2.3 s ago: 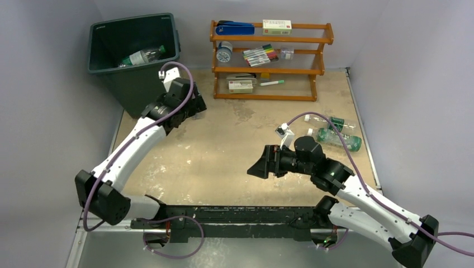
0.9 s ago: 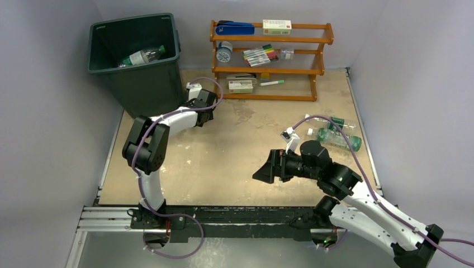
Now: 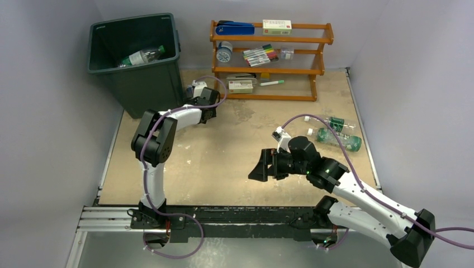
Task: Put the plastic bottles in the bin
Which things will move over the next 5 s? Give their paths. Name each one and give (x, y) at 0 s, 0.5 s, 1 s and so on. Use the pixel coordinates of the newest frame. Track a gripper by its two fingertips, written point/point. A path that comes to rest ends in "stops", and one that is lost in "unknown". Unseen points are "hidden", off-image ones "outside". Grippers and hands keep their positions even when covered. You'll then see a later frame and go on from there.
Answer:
clear bottle with purple label: (191, 93) (191, 92) (190, 87) (194, 78) (203, 44) (217, 98) (229, 147) stops
robot's left gripper: (190, 115)/(206, 113) (193, 112)/(204, 111) (191, 107)/(202, 105) (195, 94)/(208, 92) (196, 59)/(211, 55) (162, 36)/(177, 28) (183, 74)/(200, 69) (194, 117)/(212, 114) (218, 137)/(237, 143) (221, 145)/(238, 155) (222, 145)/(238, 154)
robot's right gripper: (249, 176)/(264, 173) (249, 176)/(263, 173) (249, 175)/(263, 172) (251, 176)/(265, 172) (252, 175)/(265, 172) (254, 176)/(267, 173) (250, 179)/(264, 176) (245, 183)/(258, 181) (247, 182)/(258, 180) (250, 184)/(261, 182) (251, 185)/(262, 182)

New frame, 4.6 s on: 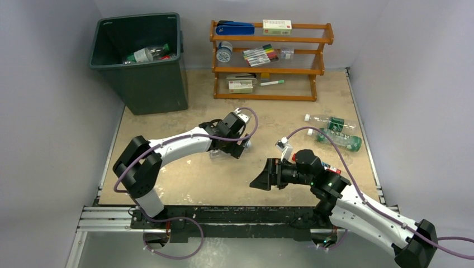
clear bottle with purple label: (230, 150) (230, 149) (234, 138) (219, 84) (195, 43) (155, 21) (171, 49) (171, 49) hidden hidden (171, 49)
robot's left gripper: (221, 144)/(238, 154) (224, 146)/(236, 153) (228, 136)/(238, 141) (215, 86)/(228, 89) (178, 43)/(191, 39) (147, 24)/(154, 14) (136, 37)/(146, 21) (183, 55)/(199, 46) (220, 109)/(238, 108) (223, 125)/(242, 126) (222, 127)/(240, 129)
robot's right gripper: (250, 185)/(262, 182) (251, 185)/(262, 183) (251, 186)/(263, 183) (252, 186)/(264, 183) (252, 186)/(264, 184) (252, 186)/(264, 184) (251, 186)/(263, 184) (258, 166)/(276, 170) (293, 139)/(311, 154) (312, 151)/(323, 172) (320, 157)/(324, 179)

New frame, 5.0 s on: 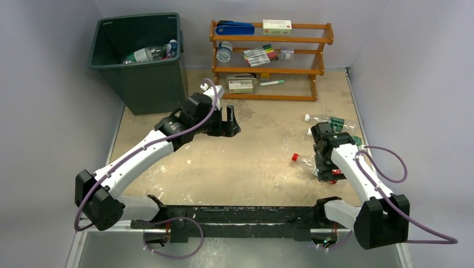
red-capped bottle: (317, 168) (316, 163) (313, 154) (308, 141) (299, 123) (271, 114) (259, 110) (252, 110) (247, 109) stops
robot's left gripper: (222, 127)/(240, 129) (221, 128)/(239, 131) (223, 135)/(240, 138) (222, 135)/(239, 139) (227, 137)/(242, 142) (238, 139)/(250, 144) (241, 140)/(253, 144) (241, 140)/(253, 144) (242, 138)/(253, 141) (242, 138)/(252, 139) (243, 139)/(249, 140)
robot's right gripper: (320, 156)/(324, 178) (317, 158)/(319, 173) (314, 153)/(316, 159) (305, 142)/(310, 148) (296, 122)/(302, 127) (269, 115)/(275, 116) (254, 113)/(261, 114) (247, 115)/(254, 115) (243, 114)/(250, 115) stops

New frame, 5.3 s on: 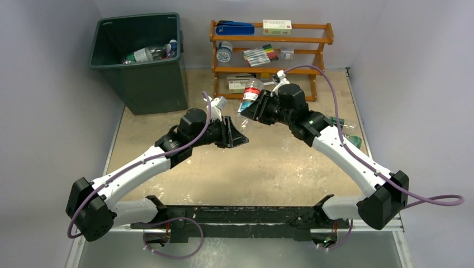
red-capped bottle: (247, 107) (247, 107) (252, 89) (221, 47) (172, 17) (146, 17) (144, 27) (151, 41) (158, 53) stops
robot's left gripper: (243, 139)/(248, 140) (242, 138)/(247, 139) (244, 121)/(250, 123) (223, 82)/(229, 82) (180, 44)/(183, 40) (166, 36)/(166, 30) (162, 40)/(154, 27) (159, 38)/(154, 21) (167, 43)/(170, 26) (223, 93)/(238, 86) (221, 129)/(238, 125)
robot's right gripper: (243, 113)/(249, 114) (240, 110)/(257, 116) (254, 119)/(271, 124) (265, 134)/(282, 140) (267, 138)/(283, 143) (268, 141)/(284, 146) (270, 144)/(285, 150) (271, 145)/(288, 153) (290, 136)/(308, 151) (329, 122)/(343, 142) (344, 132)/(354, 152)

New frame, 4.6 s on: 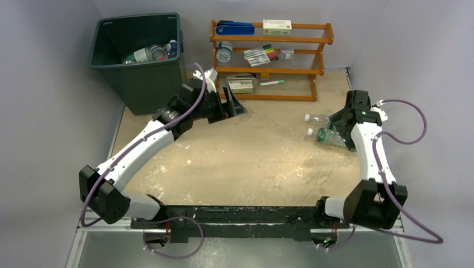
green tea bottle with white cap: (335, 138) (335, 138) (335, 139) (334, 139) (332, 144) (317, 143) (300, 134) (284, 124) (267, 123) (255, 125) (250, 125)
robot's left gripper: (229, 114)/(245, 109) (220, 130)/(236, 127) (217, 136)/(234, 133) (217, 137)/(234, 134) (219, 140)/(236, 137) (221, 146)/(237, 145) (227, 146)/(242, 145) (231, 148)/(246, 151) (236, 151)/(251, 158) (240, 152)/(256, 160) (242, 154)/(254, 159)
robot's right gripper: (336, 125)/(348, 144) (345, 132)/(354, 152) (345, 135)/(352, 154) (344, 135)/(350, 152) (344, 138)/(351, 153) (325, 134)/(334, 145) (311, 120)/(322, 129) (287, 106)/(297, 111) (268, 107)/(278, 111) (255, 109)/(264, 113) (250, 108)/(259, 113)

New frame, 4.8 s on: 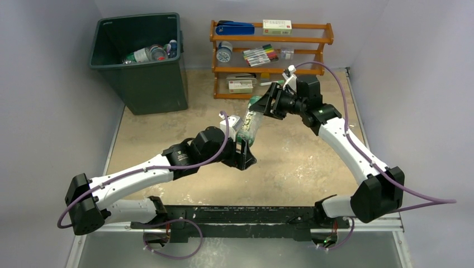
green tea bottle with white cap: (250, 124) (251, 125) (253, 124) (255, 123) (256, 133) (259, 148) (260, 149) (259, 151) (257, 148) stops
robot's left gripper: (241, 153)/(256, 160) (244, 155)/(252, 158) (244, 153)/(250, 156) (244, 147)/(250, 150) (237, 140)/(244, 142) (233, 133)/(240, 135) (223, 144)/(242, 149) (221, 150)/(240, 155) (221, 152)/(240, 158) (222, 160)/(238, 167) (226, 157)/(241, 166)
robot's right gripper: (251, 108)/(260, 112) (250, 109)/(259, 113) (250, 107)/(263, 113) (253, 110)/(267, 117) (258, 107)/(273, 114) (262, 114)/(278, 120) (263, 140)/(280, 147) (260, 140)/(277, 148) (257, 143)/(274, 151) (254, 137)/(271, 144) (253, 137)/(270, 142)

